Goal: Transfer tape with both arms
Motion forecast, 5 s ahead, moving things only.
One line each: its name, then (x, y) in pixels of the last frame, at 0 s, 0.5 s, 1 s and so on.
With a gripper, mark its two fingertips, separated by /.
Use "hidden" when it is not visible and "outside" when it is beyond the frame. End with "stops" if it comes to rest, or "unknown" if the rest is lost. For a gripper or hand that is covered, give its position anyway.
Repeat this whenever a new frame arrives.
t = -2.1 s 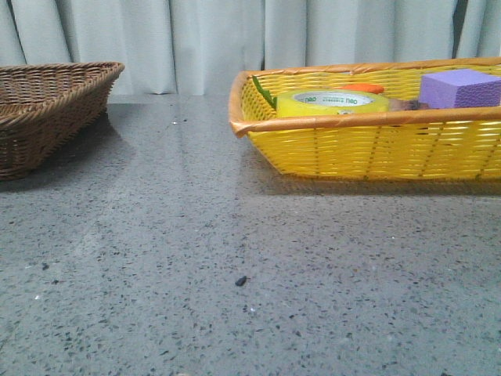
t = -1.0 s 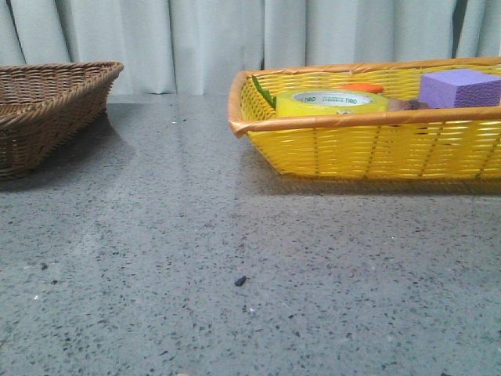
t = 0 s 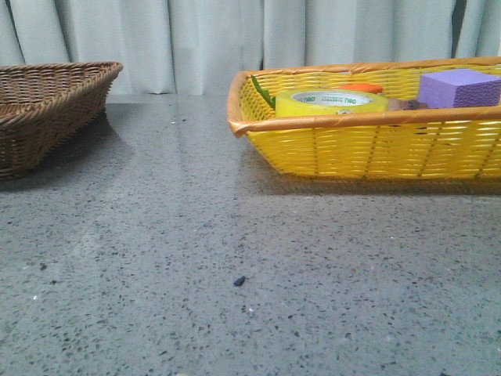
yellow tape roll: (332, 118) (332, 118) (332, 118) (332, 118) (332, 118) (332, 118) (333, 119) (336, 119) (350, 120) (327, 81) (218, 19)
right black gripper: outside outside outside outside outside outside outside (273, 122)/(324, 112) (294, 131)/(315, 124) (291, 114)/(312, 106) outside

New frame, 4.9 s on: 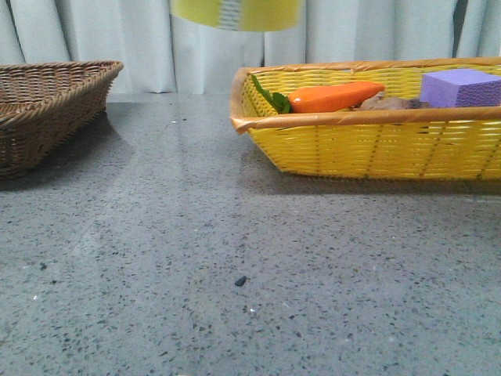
yellow tape roll: (236, 2) (144, 88) (142, 138) (140, 159) (137, 160) stops
left black gripper: outside outside outside outside outside outside outside outside (120, 34)/(74, 32) (160, 118)/(131, 113) (177, 182)/(154, 163)
right black gripper: outside (75, 101)/(99, 91) (78, 156)/(101, 145) (70, 168)/(107, 151) outside outside outside outside outside outside outside

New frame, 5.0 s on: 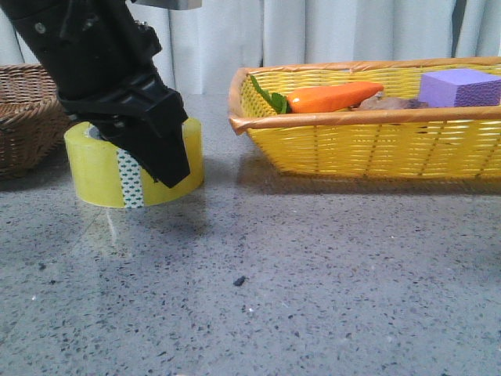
yellow tape roll: (135, 160) (137, 114) (138, 69) hidden hidden (3, 93) (3, 105) stops
left black gripper: (177, 184)/(154, 164) (180, 133)/(158, 115) (184, 82)/(162, 66) outside outside (7, 98)/(0, 87) (14, 107)/(0, 97) (16, 100)/(0, 92) outside outside outside

